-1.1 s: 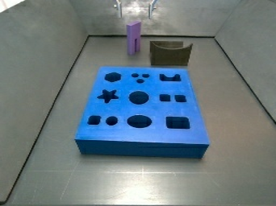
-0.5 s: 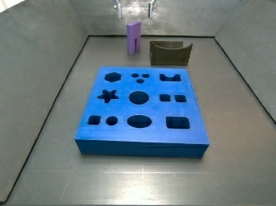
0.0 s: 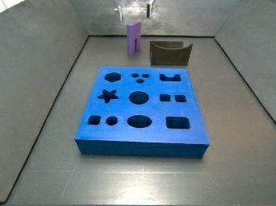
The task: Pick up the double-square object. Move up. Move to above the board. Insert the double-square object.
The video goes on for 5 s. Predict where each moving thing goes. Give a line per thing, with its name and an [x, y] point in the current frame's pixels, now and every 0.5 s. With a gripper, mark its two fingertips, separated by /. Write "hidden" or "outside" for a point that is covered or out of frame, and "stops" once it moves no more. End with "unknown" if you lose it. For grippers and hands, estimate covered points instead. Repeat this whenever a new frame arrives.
purple double-square peg: [134, 38] [134, 38] [134, 38] [133, 38] [134, 38] [134, 37] [137, 31] [144, 16] [151, 3] [155, 1] hidden
gripper: [148, 19]/[124, 22] [147, 24]/[125, 29] [146, 27]/[128, 34] [137, 38]/[131, 42] [136, 38]/[130, 42] [137, 37]/[131, 41] [139, 31]/[133, 35] [148, 16]/[141, 19] outside outside outside

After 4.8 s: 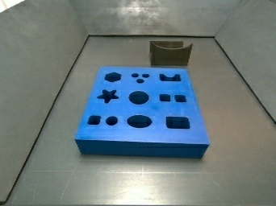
purple double-square peg: hidden hidden hidden hidden hidden [151, 1] [165, 9] [176, 32] [177, 51] [175, 68] [173, 78]
gripper: outside outside outside outside outside outside [180, 1]/[155, 1] [187, 38]/[165, 39] [194, 61]/[174, 63] [188, 76]/[169, 77] [183, 85]/[165, 86]

